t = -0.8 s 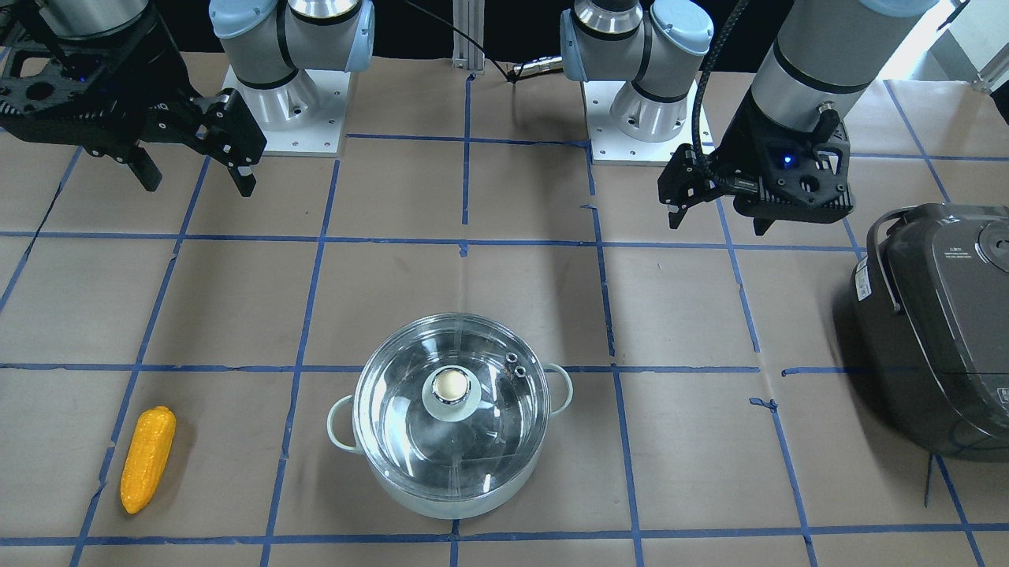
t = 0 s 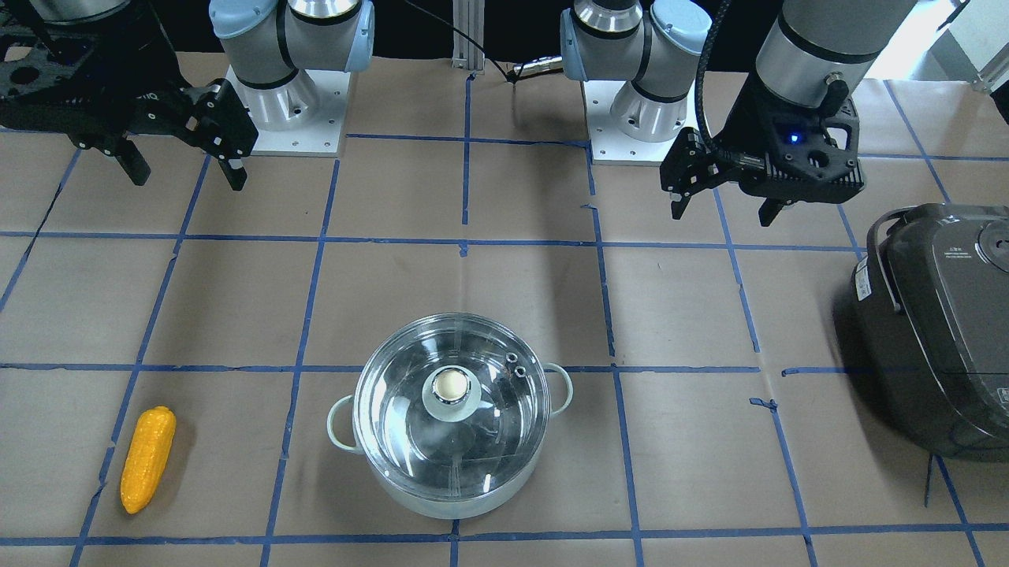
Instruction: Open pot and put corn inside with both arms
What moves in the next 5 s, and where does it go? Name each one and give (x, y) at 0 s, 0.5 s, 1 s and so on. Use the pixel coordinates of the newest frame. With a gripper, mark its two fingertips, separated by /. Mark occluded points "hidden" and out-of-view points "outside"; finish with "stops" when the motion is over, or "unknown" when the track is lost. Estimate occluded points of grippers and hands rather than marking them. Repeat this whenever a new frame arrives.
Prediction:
glass pot lid with knob: (451, 403) (451, 403) (451, 403) (451, 403) (451, 403) (481, 404) (536, 404) (592, 405) (643, 425) (693, 452) (726, 471)
robot's left gripper: (755, 223)/(676, 217) (691, 277)/(610, 272) (557, 345)/(476, 346) (501, 373)/(424, 377) (486, 382)/(413, 385) (480, 387)/(418, 389) (470, 382)/(430, 383) (578, 372)/(533, 370) (778, 415)/(734, 410) (780, 460)/(742, 455) (746, 463)/(710, 458)
robot's right gripper: (239, 185)/(151, 181) (247, 184)/(159, 180) (245, 183)/(158, 180) (249, 183)/(163, 179) (261, 171)/(178, 166) (255, 169)/(172, 165) (240, 222)/(157, 216) (204, 368)/(125, 367) (177, 441)/(105, 441) (178, 454)/(117, 454) (169, 456)/(140, 457)

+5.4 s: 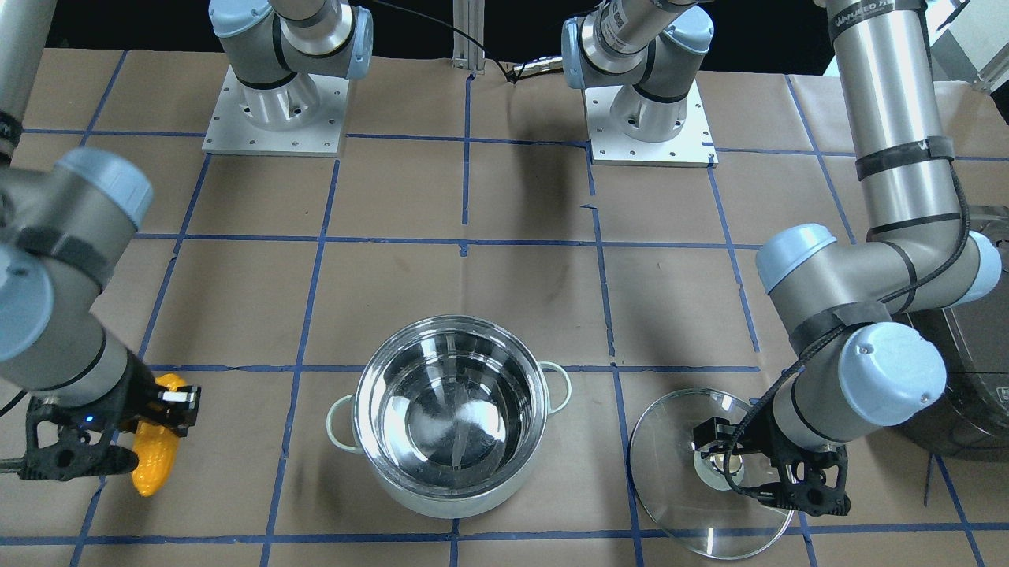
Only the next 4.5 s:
yellow corn cob: (158, 435) (309, 423) (452, 413) stops
robot's left gripper: (765, 459)/(704, 451) (814, 348)/(738, 344) (776, 266)/(692, 257) (749, 265)/(664, 253) (753, 256)/(667, 245) (756, 249)/(670, 239) (759, 247)/(673, 237) (760, 249)/(674, 238) (765, 244)/(682, 234) (762, 239)/(680, 234)
robot's right gripper: (188, 430)/(157, 432) (394, 382)/(364, 384) (470, 401)/(443, 403) (473, 410)/(445, 412) (484, 402)/(421, 407) (412, 291)/(338, 292) (326, 184)/(255, 181) (316, 166)/(237, 165) stops

